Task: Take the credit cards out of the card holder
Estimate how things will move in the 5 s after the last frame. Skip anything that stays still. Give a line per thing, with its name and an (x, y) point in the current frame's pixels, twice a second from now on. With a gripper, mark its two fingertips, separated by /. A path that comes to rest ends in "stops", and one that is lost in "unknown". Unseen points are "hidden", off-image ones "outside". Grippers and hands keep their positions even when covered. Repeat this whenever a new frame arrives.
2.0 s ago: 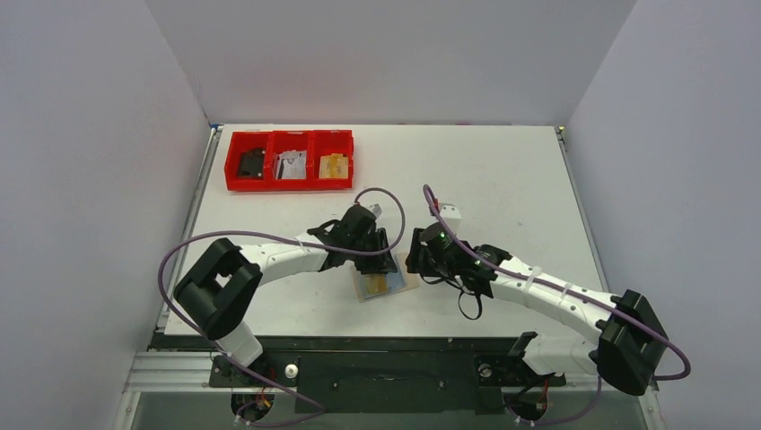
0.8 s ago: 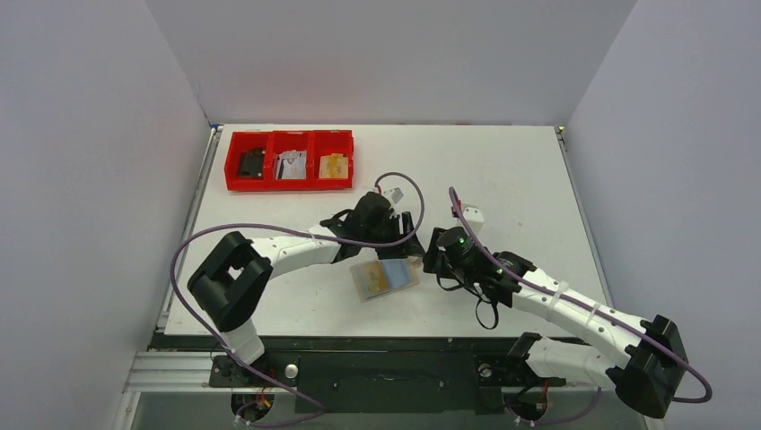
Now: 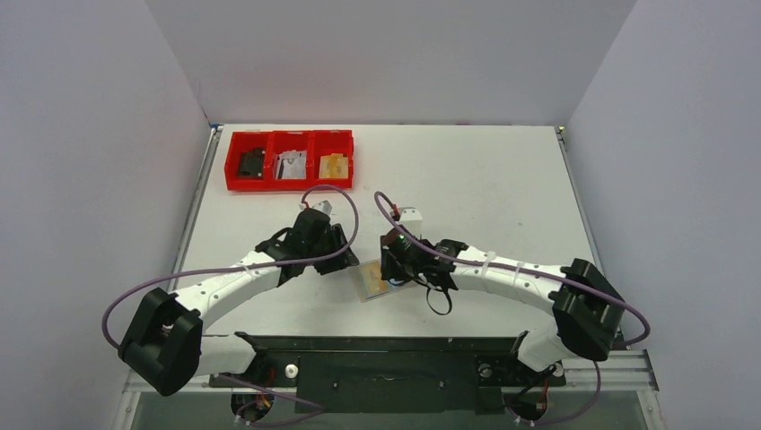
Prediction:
gold credit card: (373, 278) (373, 278) (375, 278) (377, 279) (384, 279) (386, 279) (387, 279) (387, 279) (389, 279) (397, 279) (405, 279)
robot's left gripper: (348, 265)/(357, 261) (352, 272)/(354, 271) (362, 280)/(363, 280) (366, 275)/(367, 275) (374, 274)/(374, 274) stops
robot's right gripper: (383, 270)/(396, 269) (378, 274)/(386, 274) (377, 276)/(384, 277) (376, 280)/(383, 282) (387, 277)/(393, 281) (395, 274)/(397, 277) (397, 275)/(397, 276) (398, 275)/(398, 276) (400, 275)/(400, 275) (407, 276)/(407, 276) (414, 275)/(414, 275)

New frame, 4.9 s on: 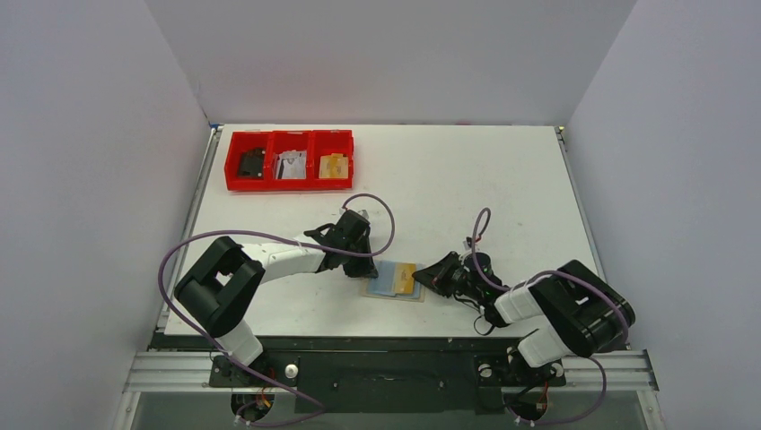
gold credit card: (404, 279) (411, 278) (406, 265) (400, 252) (396, 248) (394, 245) (393, 244) (377, 221) (341, 173) (332, 159) (334, 161)
robot's left gripper: (377, 275)/(377, 275) (377, 275)/(377, 275) (377, 255)/(388, 253) (376, 250)/(385, 245) (386, 246)/(391, 241) (391, 243)/(393, 241) (394, 243)/(394, 243) (375, 214)/(375, 214) (341, 162)/(341, 162) stops
robot's right gripper: (414, 275)/(414, 275) (420, 273)/(420, 273) (416, 264)/(416, 264) (409, 246)/(409, 246) (405, 243)/(405, 243) (404, 242)/(404, 242) (401, 235)/(410, 247) (421, 235)/(439, 248) (428, 243)/(449, 255) (431, 247)/(452, 259) (434, 249)/(456, 261)

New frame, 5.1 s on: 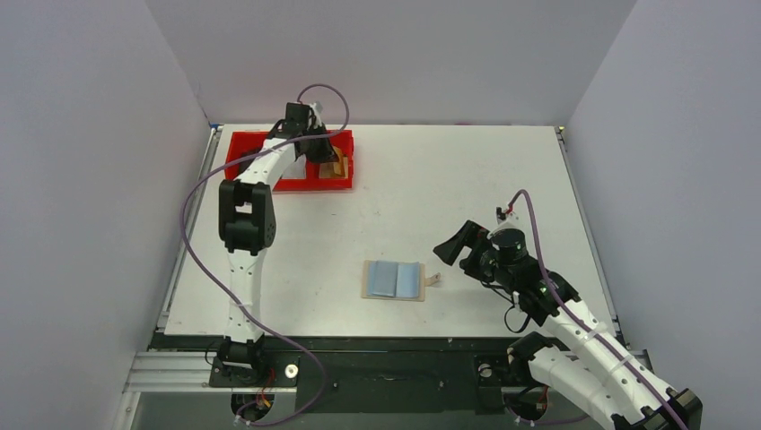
robot's left gripper: (338, 157)/(338, 157) (327, 156)/(337, 152) (322, 158)/(336, 153) (321, 222)/(337, 218) (318, 245)/(334, 242) (321, 246)/(336, 243) (323, 246)/(338, 243) (338, 256)/(349, 253) (369, 271)/(369, 271) (374, 272)/(374, 272) (376, 271)/(376, 271)
robot's right gripper: (435, 250)/(457, 261) (435, 251)/(457, 263) (416, 257)/(442, 265) (384, 269)/(410, 271) (373, 277)/(395, 278) (375, 279)/(393, 280) (376, 278)/(387, 278) (383, 279)/(383, 279) (382, 280)/(382, 280) (385, 279)/(393, 280) (397, 279)/(405, 280)

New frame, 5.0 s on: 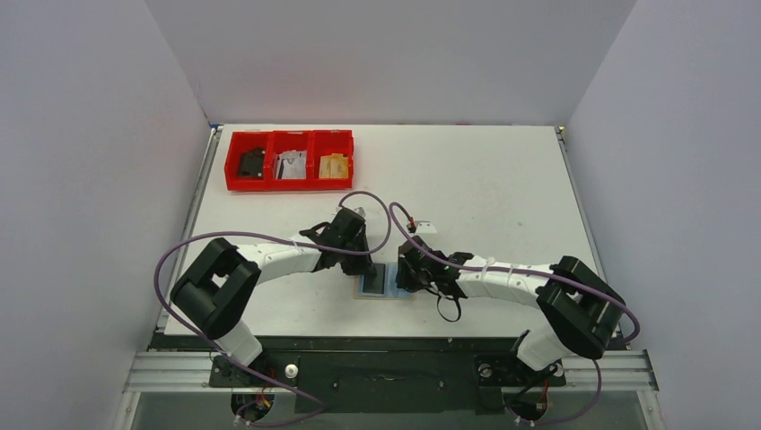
robot's right gripper: (398, 279)/(406, 280) (402, 269)/(410, 269) (390, 269)/(397, 270) (377, 276)/(383, 277) (379, 276)/(385, 278) (380, 275)/(385, 276) (381, 273)/(387, 276) (390, 272)/(394, 274) stops

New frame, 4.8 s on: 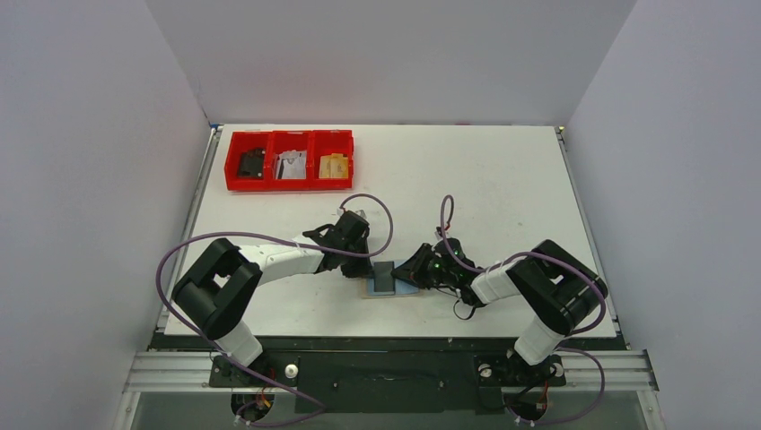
black credit card: (384, 277) (384, 277) (386, 276) (390, 276) (395, 276) (400, 275) (403, 274) (401, 274) stops
robot's right gripper: (392, 274)/(393, 274) (393, 274)/(393, 274) (396, 272)/(396, 272) (400, 272)/(400, 272) (405, 272)/(405, 272) (410, 271)/(410, 271) (417, 269)/(417, 269) (416, 271)/(418, 272) (413, 274)/(415, 275) (406, 270)/(408, 271) (410, 266)/(414, 268)

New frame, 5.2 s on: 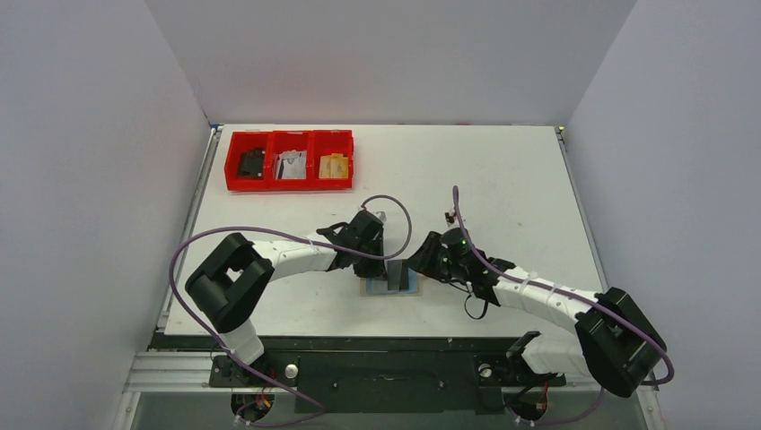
black credit card: (397, 274) (397, 274) (397, 274) (404, 274) (415, 269) (413, 256) (397, 234) (388, 220) (385, 215) (380, 215) (377, 217)
robot's left gripper: (387, 277)/(387, 277) (387, 277)/(387, 277) (387, 277)/(387, 277) (388, 277)/(388, 277) (388, 276)/(388, 276) (383, 257)/(391, 256) (375, 232)/(382, 227) (378, 223)/(382, 218) stops
robot's right gripper: (406, 263)/(411, 266) (399, 273)/(404, 275) (404, 274)/(404, 274) (412, 272)/(412, 272) (421, 270)/(421, 270) (421, 253)/(421, 253) (405, 231)/(405, 231) (395, 217)/(395, 217) (392, 213)/(392, 213) (386, 216)/(387, 216) (393, 214)/(407, 226)

